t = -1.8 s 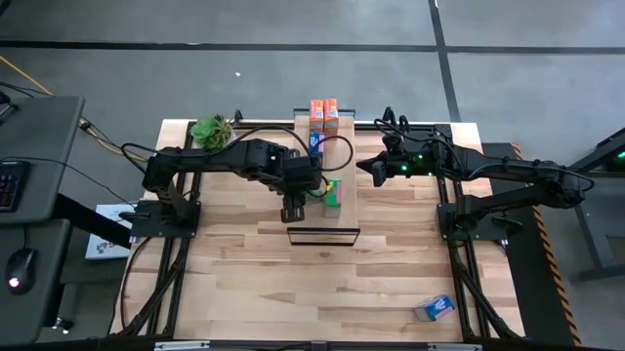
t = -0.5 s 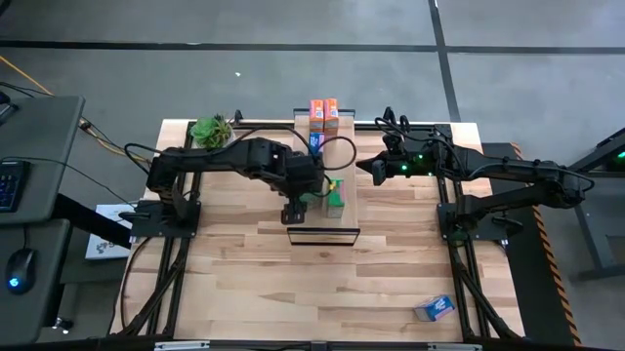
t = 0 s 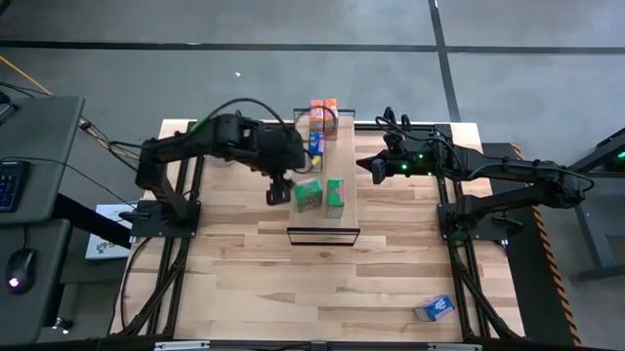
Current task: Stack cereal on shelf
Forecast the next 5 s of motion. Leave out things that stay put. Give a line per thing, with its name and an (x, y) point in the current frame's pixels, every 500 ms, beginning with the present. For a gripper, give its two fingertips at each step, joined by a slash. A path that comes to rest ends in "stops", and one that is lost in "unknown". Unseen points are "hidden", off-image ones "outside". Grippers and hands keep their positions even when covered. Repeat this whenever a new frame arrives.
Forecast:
robot's left gripper: (293, 165)/(295, 184) (290, 167)/(290, 168) (292, 186)/(292, 186) (298, 200)/(298, 200) (304, 208)/(304, 208) (305, 197)/(305, 197) (309, 196)/(309, 196) (300, 193)/(300, 193) (286, 168)/(286, 168) stops
robot's right gripper: (356, 162)/(356, 162) (356, 162)/(356, 162) (356, 162)/(356, 162) (357, 161)/(357, 161) (355, 177)/(355, 177) (346, 198)/(346, 198) (344, 200)/(344, 200) (350, 207)/(350, 207) (371, 230)/(371, 230) (401, 269)/(401, 263) (428, 296)/(427, 285)

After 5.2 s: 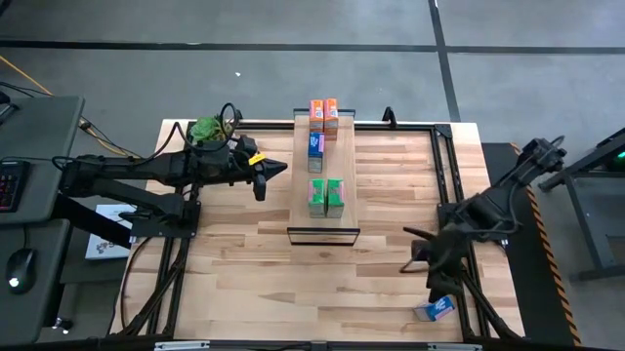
blue cereal box: (434, 309) (434, 309) hidden hidden hidden hidden (434, 301) (433, 300) (408, 276) (383, 260) (387, 270)
robot's left gripper: (287, 165)/(287, 165) (287, 165)/(287, 165) (287, 166)/(287, 166) (286, 166)/(286, 166) (286, 165)/(286, 165) (286, 165)/(286, 165) (286, 164)/(286, 164) (286, 160)/(286, 160) (284, 156)/(284, 156) (279, 150)/(279, 150) (280, 149)/(280, 149)
robot's right gripper: (432, 302)/(430, 290) (440, 307)/(438, 288) (449, 322)/(439, 302) (444, 321)/(436, 301) (450, 323)/(440, 303) (442, 317)/(434, 298) (448, 341)/(440, 323) (438, 320)/(438, 319) (413, 291)/(413, 291) (392, 273)/(392, 273) (405, 290)/(405, 290)

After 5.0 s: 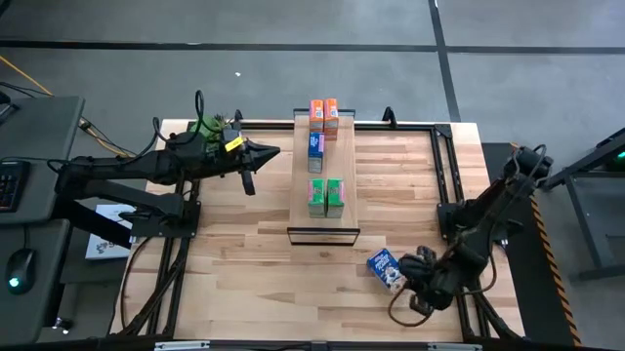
blue cereal box: (387, 270) (387, 270) (386, 268) (386, 266) (386, 263) (386, 260) (387, 258) (386, 256) (386, 256) (395, 257) (406, 258)
robot's left gripper: (280, 149)/(280, 149) (279, 144)/(279, 144) (278, 140)/(278, 140) (277, 137)/(277, 137) (276, 134)/(276, 134) (276, 133)/(276, 133) stops
robot's right gripper: (405, 290)/(405, 290) (406, 289)/(406, 289) (408, 282)/(408, 282) (418, 252)/(418, 252) (407, 297)/(407, 297) (390, 289)/(390, 289) (405, 270)/(405, 270) (410, 253)/(410, 253) (404, 249)/(404, 249) (407, 250)/(407, 250) (412, 255)/(412, 255)

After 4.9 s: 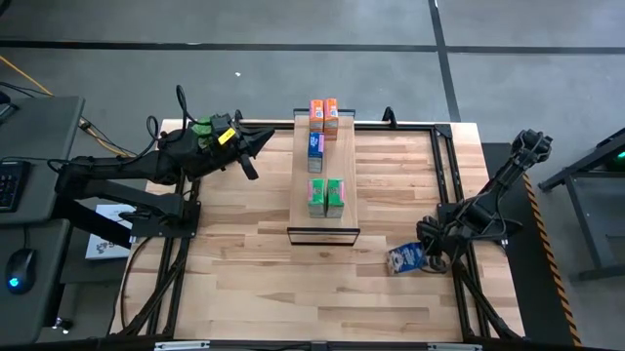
robot's left gripper: (274, 129)/(274, 129) (274, 129)/(274, 129) (274, 129)/(274, 129) (275, 130)/(275, 130) (275, 130)/(275, 130) (275, 130)/(275, 130) (277, 135)/(277, 135) (279, 140)/(279, 140) stops
robot's right gripper: (413, 255)/(413, 255) (410, 256)/(410, 256) (409, 259)/(409, 259) (408, 261)/(408, 261) (431, 267)/(431, 267) (416, 244)/(417, 243) (400, 235)/(406, 229) (388, 257)/(406, 252) (387, 259)/(406, 255) stops

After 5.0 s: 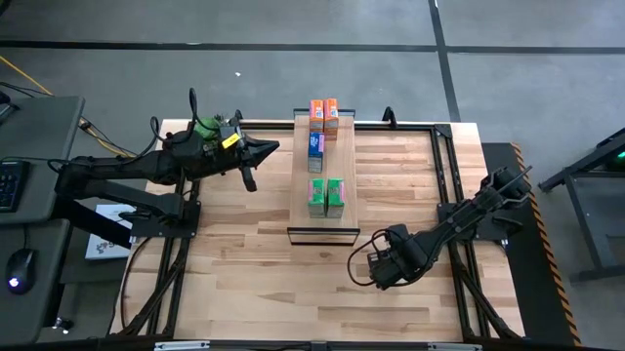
blue cereal box: hidden hidden hidden hidden (380, 175) hidden (345, 151) stops
robot's left gripper: (279, 143)/(279, 143) (279, 144)/(279, 144) (279, 144)/(279, 144) (269, 132)/(269, 132) (260, 126)/(260, 126) (260, 127)/(260, 127) (260, 127)/(260, 127) (260, 127)/(260, 127) (260, 127)/(260, 127) (260, 126)/(260, 126) (258, 121)/(258, 121)
robot's right gripper: (388, 261)/(405, 258) (390, 261)/(407, 258) (392, 261)/(405, 258) (397, 225)/(405, 222) (371, 153)/(380, 150) (348, 149)/(356, 145) (345, 149)/(353, 145) (342, 150)/(354, 144) (334, 148)/(348, 140) (339, 138)/(351, 128) (376, 153)/(377, 152)

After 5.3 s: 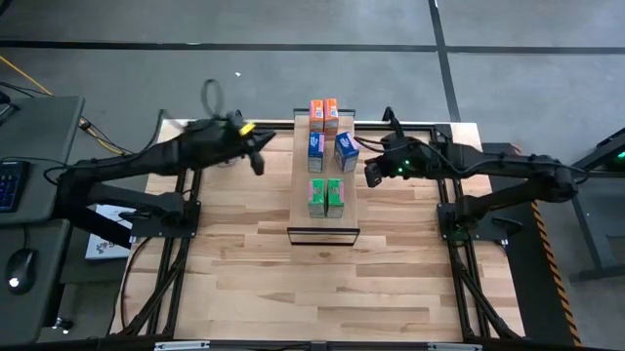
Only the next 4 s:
blue cereal box: (347, 151) (347, 151) (344, 152) (342, 153) (339, 154) (336, 153) stops
robot's left gripper: (274, 130)/(274, 130) (296, 143)/(296, 143) (305, 152)/(305, 152) (307, 153)/(307, 153) (311, 155)/(311, 155) (311, 158)/(311, 158) (310, 154)/(310, 154) (310, 158)/(310, 158) (310, 159)/(310, 159)
robot's right gripper: (365, 162)/(365, 162) (363, 160)/(363, 160) (359, 156)/(359, 156) (350, 163)/(350, 163) (348, 153)/(348, 153) (343, 157)/(343, 157) stops

